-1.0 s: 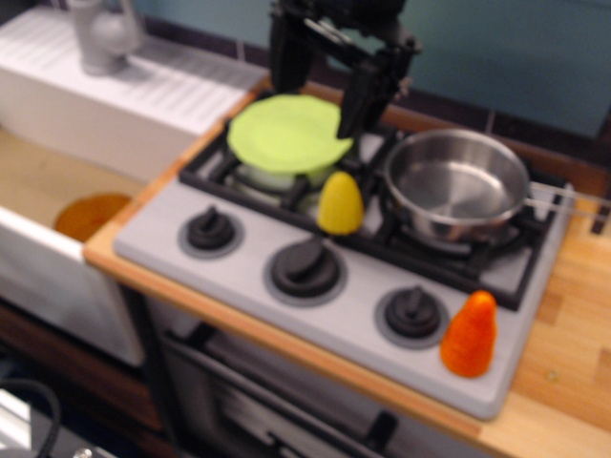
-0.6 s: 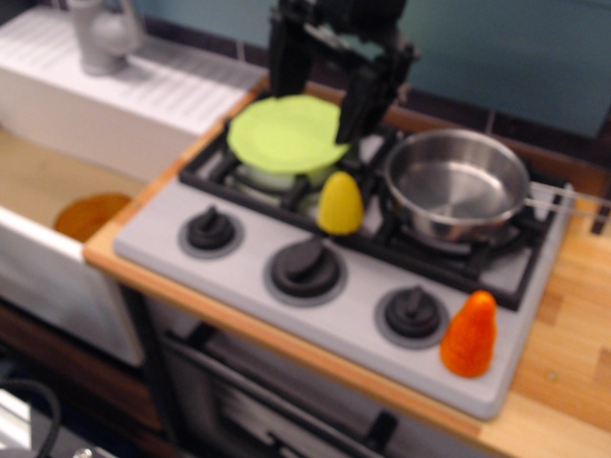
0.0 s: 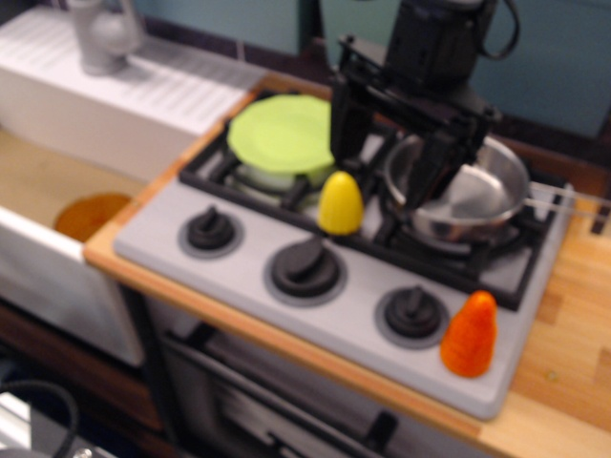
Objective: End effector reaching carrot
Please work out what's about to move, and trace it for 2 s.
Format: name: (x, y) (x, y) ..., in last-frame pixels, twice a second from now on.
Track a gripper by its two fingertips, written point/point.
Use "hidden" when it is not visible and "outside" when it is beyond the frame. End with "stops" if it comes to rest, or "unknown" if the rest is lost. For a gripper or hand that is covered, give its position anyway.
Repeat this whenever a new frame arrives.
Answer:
black robot gripper: (342, 164)/(411, 207) (364, 192)/(443, 242) (366, 239)/(447, 297) (372, 278)/(459, 336) (396, 290)/(484, 343)

